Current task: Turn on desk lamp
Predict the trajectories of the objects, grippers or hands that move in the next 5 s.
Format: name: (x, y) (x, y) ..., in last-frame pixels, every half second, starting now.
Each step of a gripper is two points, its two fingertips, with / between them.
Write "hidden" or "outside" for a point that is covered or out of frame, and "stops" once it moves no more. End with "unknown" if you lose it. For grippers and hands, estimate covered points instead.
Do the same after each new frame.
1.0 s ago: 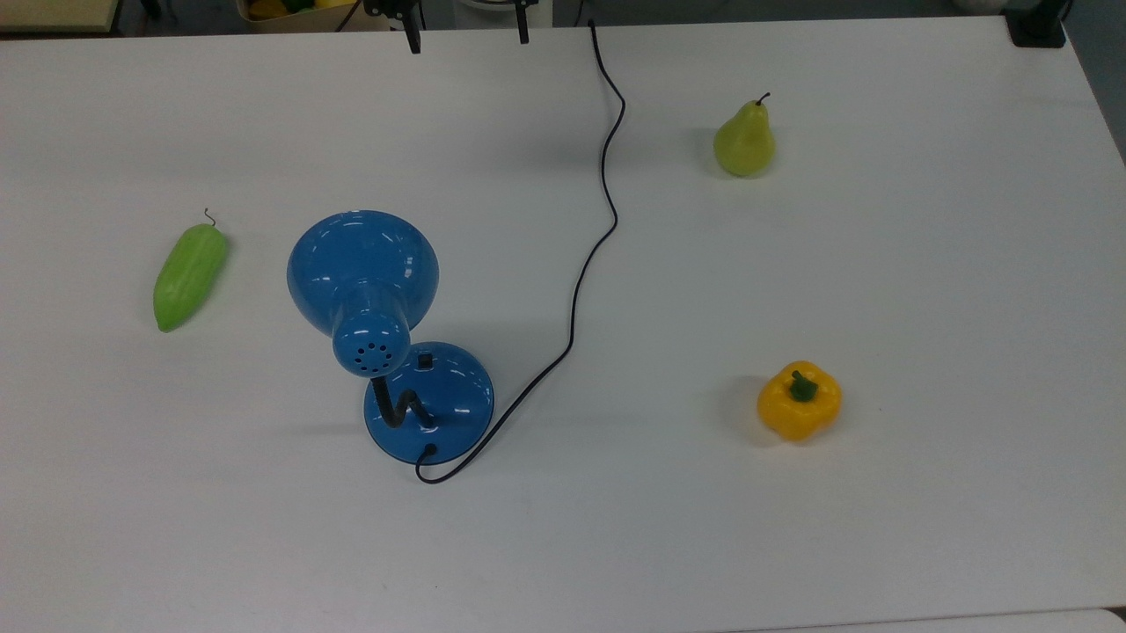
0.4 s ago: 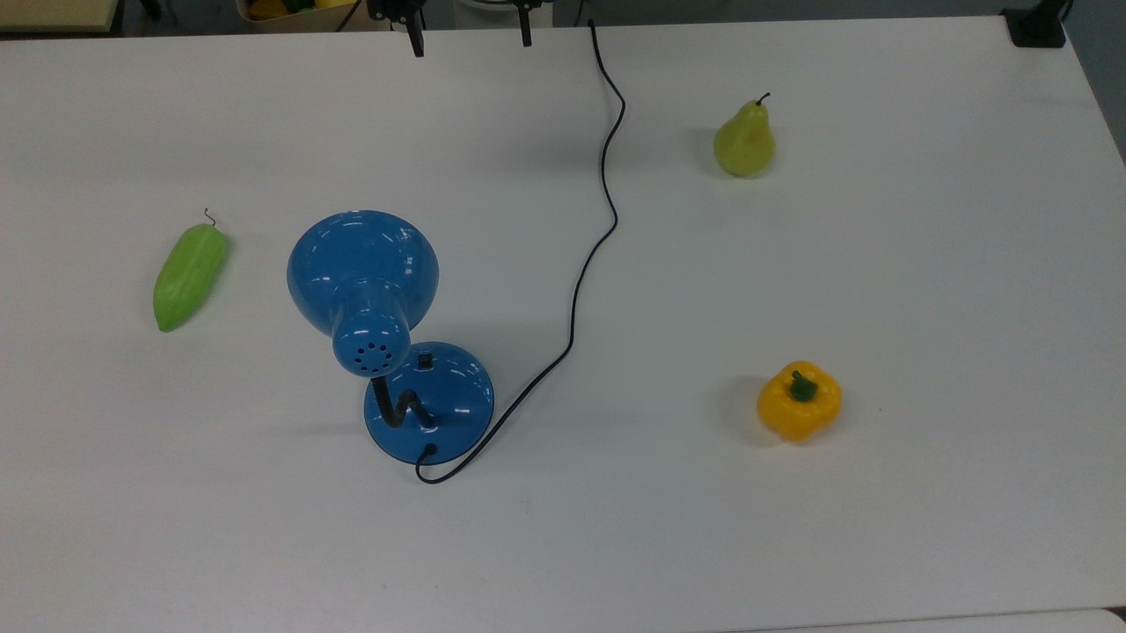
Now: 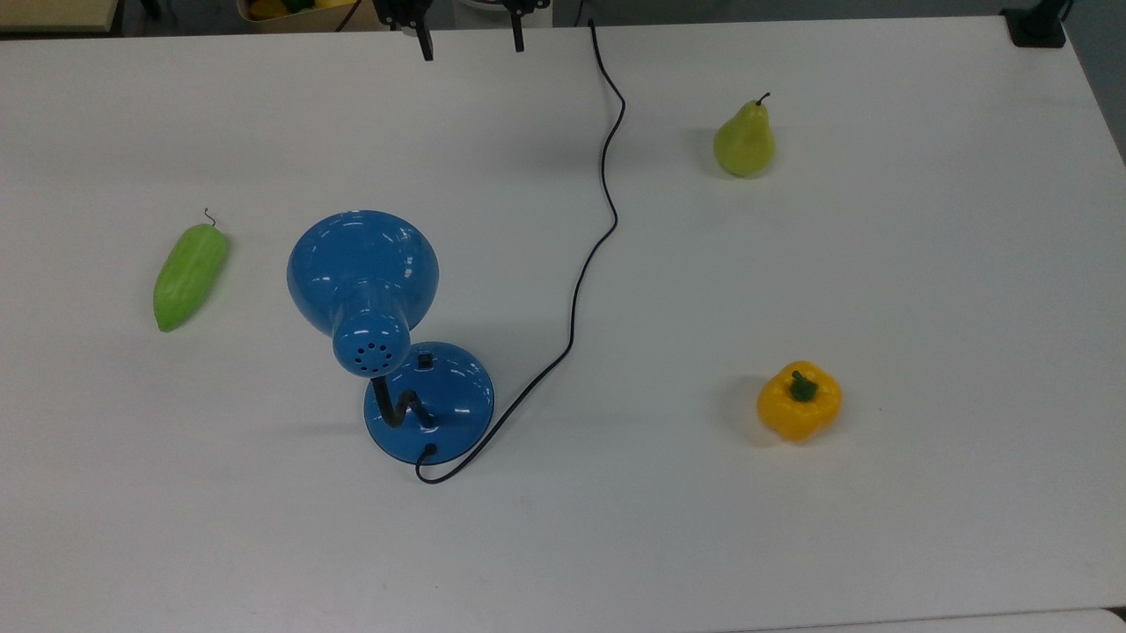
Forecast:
black robot gripper: (429, 58)/(519, 49) (471, 61)/(481, 61) (475, 73)/(484, 73) (474, 143)/(483, 143) (463, 214)/(472, 214) (445, 277)/(452, 277) (432, 324)/(439, 324) (426, 346)/(433, 346) (424, 361)/(431, 361) stops

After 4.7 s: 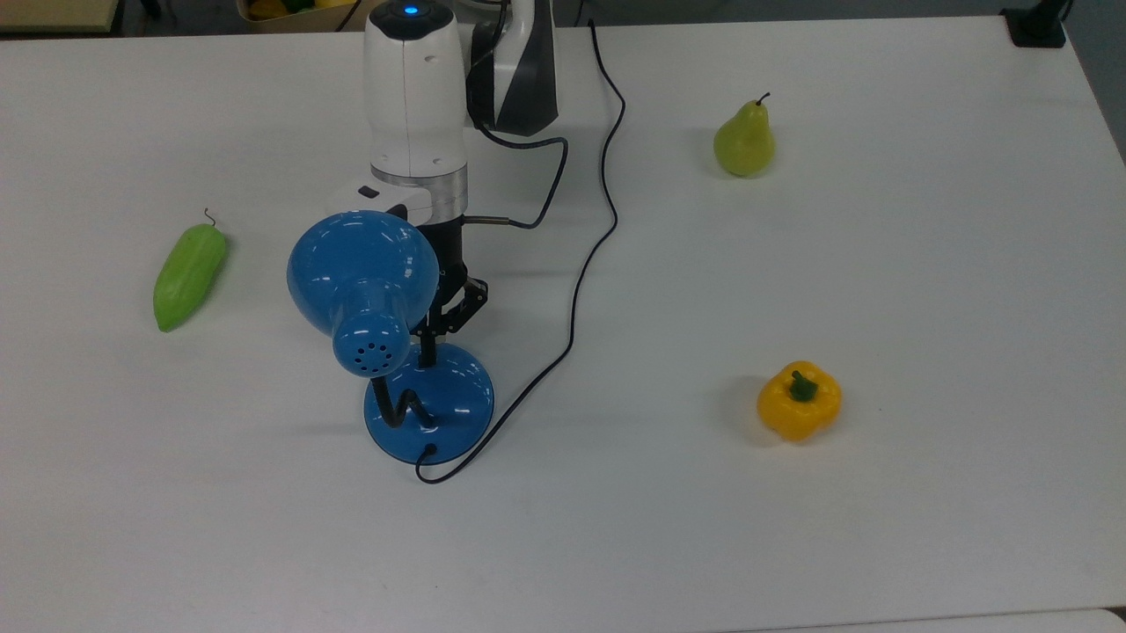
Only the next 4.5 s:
black robot gripper: (424, 364)/(431, 364) (417, 364)/(424, 364) (417, 365)/(424, 365) (417, 369)/(424, 369) (415, 367)/(422, 367) (415, 319)/(424, 319) (427, 208)/(466, 208) outside outside (398, 32)/(509, 26)

